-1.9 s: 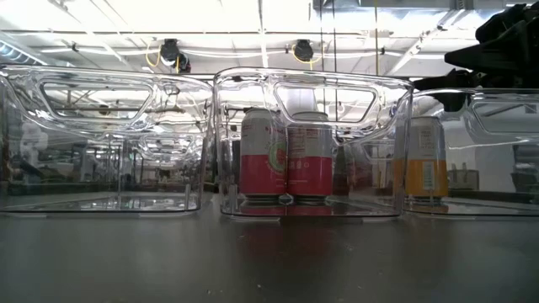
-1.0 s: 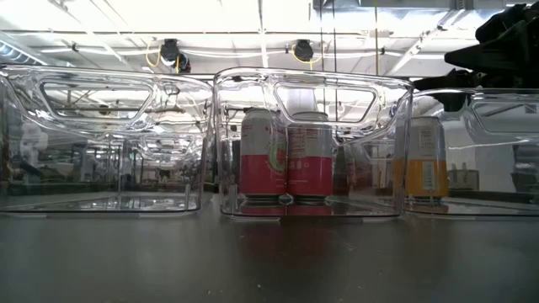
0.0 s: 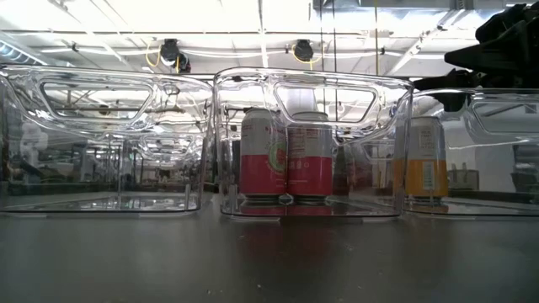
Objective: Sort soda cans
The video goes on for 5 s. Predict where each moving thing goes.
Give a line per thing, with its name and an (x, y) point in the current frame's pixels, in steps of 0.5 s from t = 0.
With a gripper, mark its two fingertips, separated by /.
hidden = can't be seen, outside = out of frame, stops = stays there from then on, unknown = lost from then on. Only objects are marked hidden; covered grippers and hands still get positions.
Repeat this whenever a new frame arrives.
orange and white soda can: hidden (4, 3) (15, 12) (185, 5) (291, 32) (357, 56) (363, 73) (360, 73) (360, 73) (365, 105) (371, 136)
left gripper: outside outside outside outside outside (369, 34)/(331, 61) (377, 51)/(339, 74) (375, 49)/(335, 72) (374, 51)/(335, 72) (382, 84)/(344, 96) (389, 117)/(353, 121)

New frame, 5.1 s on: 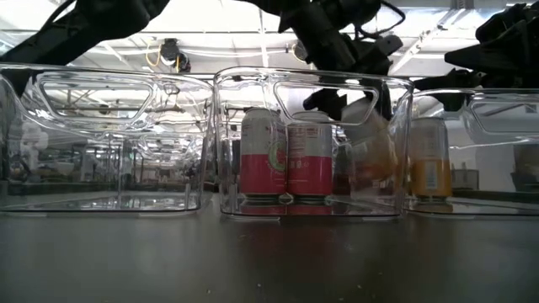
orange and white soda can: (371, 140) (374, 150) (375, 151) (383, 154) (387, 155) stops
left gripper: (390, 121)/(354, 125) (382, 127)/(355, 135) (382, 127)/(357, 137) (385, 120)/(360, 138) (386, 117)/(361, 139) (380, 111)/(354, 132) (372, 102)/(343, 120) (325, 71)/(301, 84) (301, 12)/(277, 34) (292, 0)/(278, 13) (214, 2)/(216, 37)

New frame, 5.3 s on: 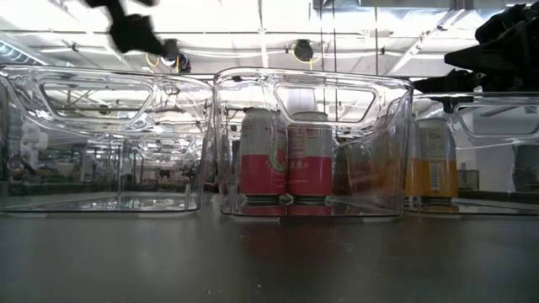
left gripper: (157, 4)/(168, 57) (104, 4)/(102, 53) (93, 4)/(87, 54) (101, 2)/(96, 44) outside outside outside outside outside outside outside

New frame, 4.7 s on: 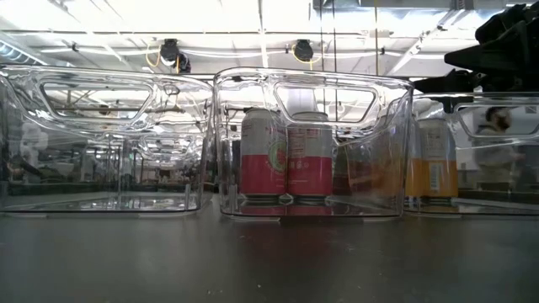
slim silver and blue can: hidden hidden hidden hidden hidden (140, 49) (176, 116) (192, 142) stops
clear plastic bin: (103, 141) (103, 141) (103, 141) (103, 141) (103, 141) (104, 141) (109, 142) (113, 144) stops
left gripper: outside outside outside outside outside outside (185, 106)/(194, 109) (197, 120)/(201, 122) (199, 126)/(203, 127) (196, 124)/(204, 127) (192, 121)/(206, 125)

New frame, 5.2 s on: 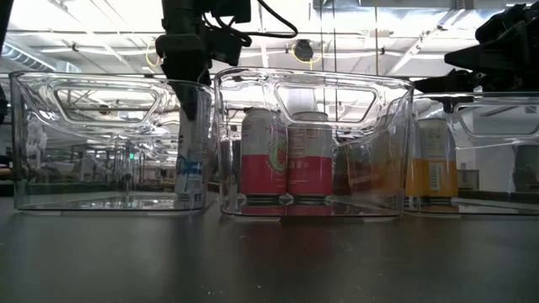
left gripper: (190, 120)/(206, 125) (191, 120)/(206, 125) (177, 98)/(191, 99) (160, 69)/(173, 67) (99, 38)/(104, 12) (69, 19)/(72, 0) outside outside outside outside outside

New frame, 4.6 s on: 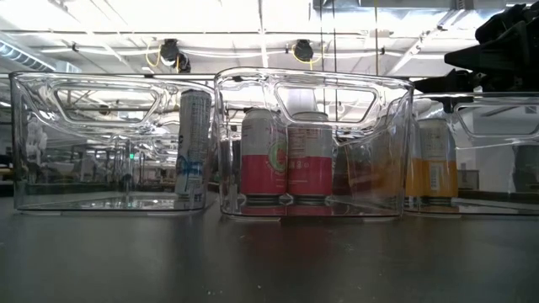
slim silver and blue can: hidden hidden hidden hidden hidden hidden hidden hidden hidden (23, 44) (72, 48)

